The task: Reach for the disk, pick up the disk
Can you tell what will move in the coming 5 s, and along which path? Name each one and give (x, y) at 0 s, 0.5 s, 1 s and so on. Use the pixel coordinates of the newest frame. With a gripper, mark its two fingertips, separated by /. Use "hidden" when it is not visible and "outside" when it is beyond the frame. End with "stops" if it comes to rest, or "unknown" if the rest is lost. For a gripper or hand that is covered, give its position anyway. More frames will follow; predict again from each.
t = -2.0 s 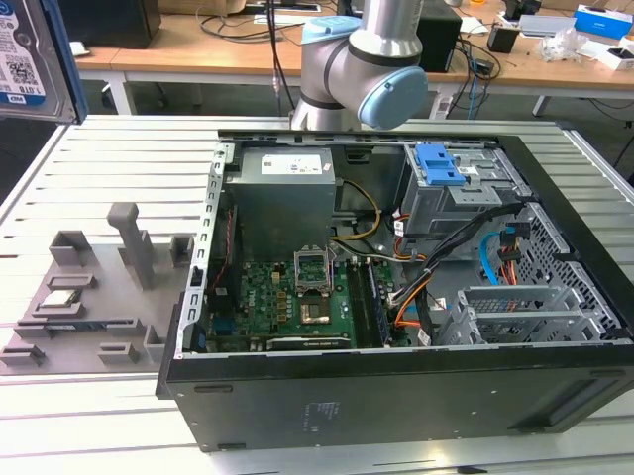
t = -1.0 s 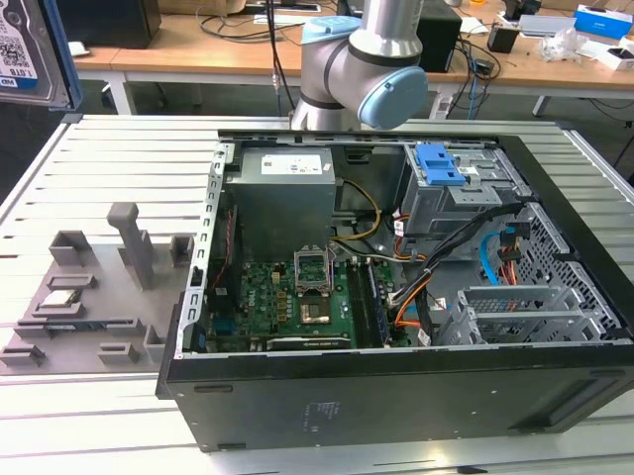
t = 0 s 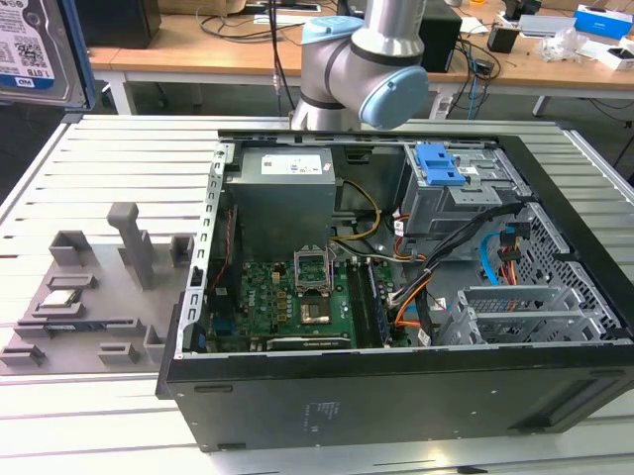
hard disk in blue caddy: (26, 35) (39, 35) (55, 35) (70, 35) (95, 35) (123, 35) (140, 35) (156, 35) (172, 35) (188, 35) (204, 35)

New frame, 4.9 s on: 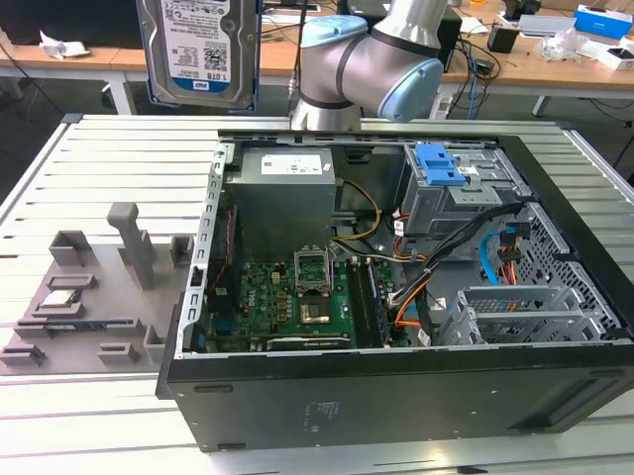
hard disk in blue caddy: (200, 35) (219, 35) (237, 35) (256, 35) (274, 35) (285, 35) (304, 35) (322, 35) (340, 35) (357, 35) (374, 36)

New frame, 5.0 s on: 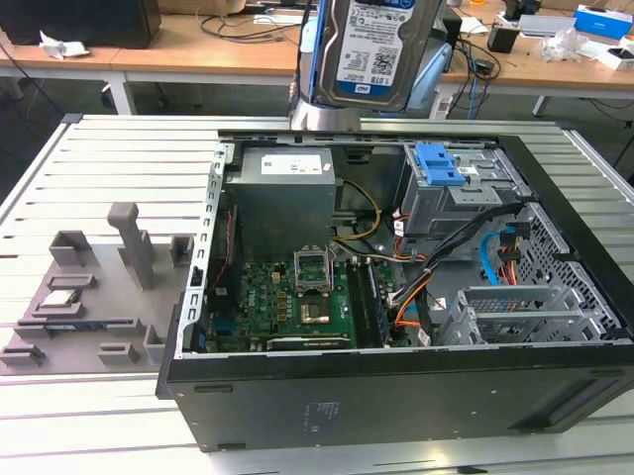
hard disk in blue caddy: (374, 36) (396, 36) (416, 36) (436, 37) (437, 37) (438, 38) (440, 40) (443, 42) (446, 45) (450, 48) (454, 52)
black robot gripper: (371, 3)/(369, 0) (395, 4)/(392, 0) (417, 5)/(413, 0) (439, 6)/(434, 0) (440, 7)/(435, 0) (441, 8)/(436, 0) (443, 9)/(438, 1) (445, 11)/(440, 3) (448, 14)/(443, 5) (451, 18)/(446, 9) (455, 23)/(449, 12)

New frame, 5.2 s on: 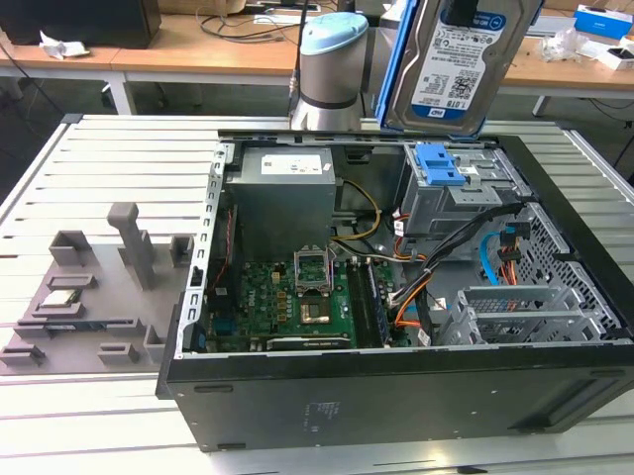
hard disk in blue caddy: (456, 53) (460, 57) (463, 60) (465, 61) (467, 63) (469, 65) (471, 67) (473, 68) (475, 70) (477, 73) (480, 75)
black robot gripper: (457, 25)/(451, 14) (462, 29)/(455, 18) (465, 32)/(458, 21) (467, 35)/(460, 23) (469, 36)/(462, 25) (470, 38)/(463, 26) (472, 40)/(465, 28) (474, 42)/(467, 30) (477, 45)/(469, 33) (478, 47)/(471, 35) (481, 49)/(473, 37)

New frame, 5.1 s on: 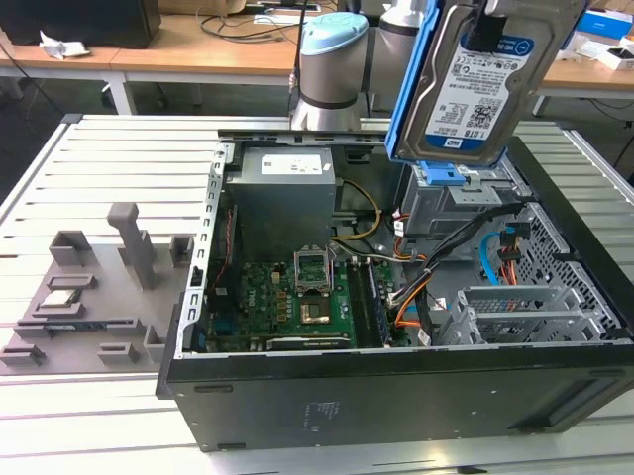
hard disk in blue caddy: (480, 75) (483, 78) (485, 81) (488, 83) (490, 86) (493, 89) (496, 91) (499, 94) (502, 96) (504, 99) (506, 101)
black robot gripper: (481, 49)/(474, 38) (484, 53)/(476, 41) (487, 56)/(478, 44) (490, 60)/(481, 47) (492, 63)/(483, 50) (495, 66)/(486, 53) (498, 70)/(489, 56) (501, 73)/(492, 59) (504, 76)/(495, 62) (507, 79)/(497, 65) (509, 81)/(499, 67)

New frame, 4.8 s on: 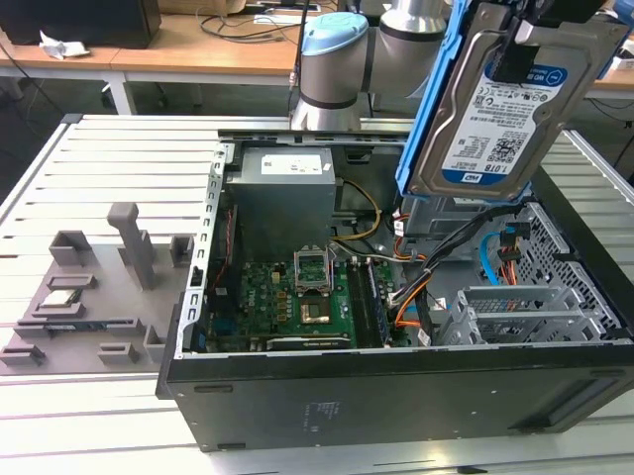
hard disk in blue caddy: (505, 100) (508, 102) (510, 105) (512, 107) (515, 109) (521, 116) (531, 122) (545, 124) (559, 128) (568, 133) (573, 136)
black robot gripper: (508, 80)/(498, 66) (511, 83)/(501, 69) (513, 87)/(504, 72) (516, 90)/(506, 75) (519, 93)/(509, 78) (526, 102)/(515, 87) (537, 109)/(526, 93) (552, 112)/(540, 96) (567, 117)/(555, 101) (577, 122)/(563, 106) (582, 126)/(568, 109)

